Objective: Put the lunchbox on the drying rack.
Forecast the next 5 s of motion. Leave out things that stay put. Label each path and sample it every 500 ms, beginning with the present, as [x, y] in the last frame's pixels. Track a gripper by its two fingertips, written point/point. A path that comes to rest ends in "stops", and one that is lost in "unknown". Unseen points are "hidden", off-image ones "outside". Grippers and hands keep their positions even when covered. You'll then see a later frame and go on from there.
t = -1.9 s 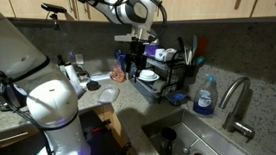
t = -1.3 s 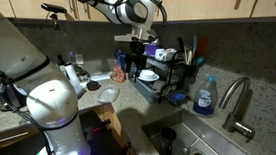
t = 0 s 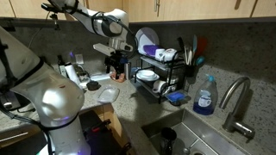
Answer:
clear plastic lunchbox: [108, 94] [108, 94] [108, 94] [108, 94] [108, 94] [108, 94] [108, 95] [109, 93] [112, 93] [115, 93] [115, 88]
gripper: [117, 79]/[109, 73] [117, 79]/[108, 74] [110, 81]/[101, 76] [107, 88]/[97, 84] [109, 92]/[99, 89] [115, 94]/[106, 92] [116, 99]/[110, 97] [112, 98]/[111, 97] [112, 98]/[111, 98] [113, 100]/[113, 99] [118, 95]/[117, 94]

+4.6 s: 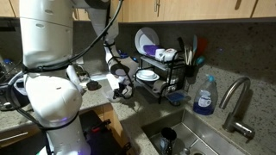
clear plastic lunchbox: [115, 93] [115, 87] [116, 83] [117, 80] [119, 79] [124, 76] [129, 74] [132, 74] [138, 74] [142, 74] [146, 74]
gripper: [115, 99]/[114, 98] [118, 94]/[117, 93] [119, 92]/[119, 92] [118, 90]/[118, 89] [118, 90]/[118, 89] [122, 86]/[122, 86] [124, 83]/[124, 82] [126, 83]/[126, 83] [132, 83]/[132, 82] [136, 83]/[136, 82] [140, 83]/[140, 82]

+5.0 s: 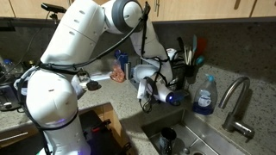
gripper: [140, 83]/[140, 82] [143, 83]/[143, 82] [146, 83]/[146, 82] [147, 83]/[147, 82] [147, 83]/[148, 82] [148, 83]/[148, 80] [150, 83]/[151, 77] [146, 82]/[147, 76] [136, 85]/[138, 78] [126, 87]/[127, 77] [123, 89]/[120, 78]

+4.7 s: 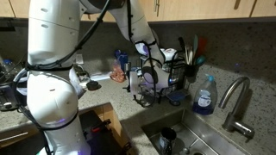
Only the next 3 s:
gripper: [124, 88]/[123, 76] [122, 89]/[118, 78] [120, 88]/[113, 78] [120, 85]/[111, 77] [120, 84]/[110, 77] [121, 82]/[111, 77] [124, 83]/[114, 80]

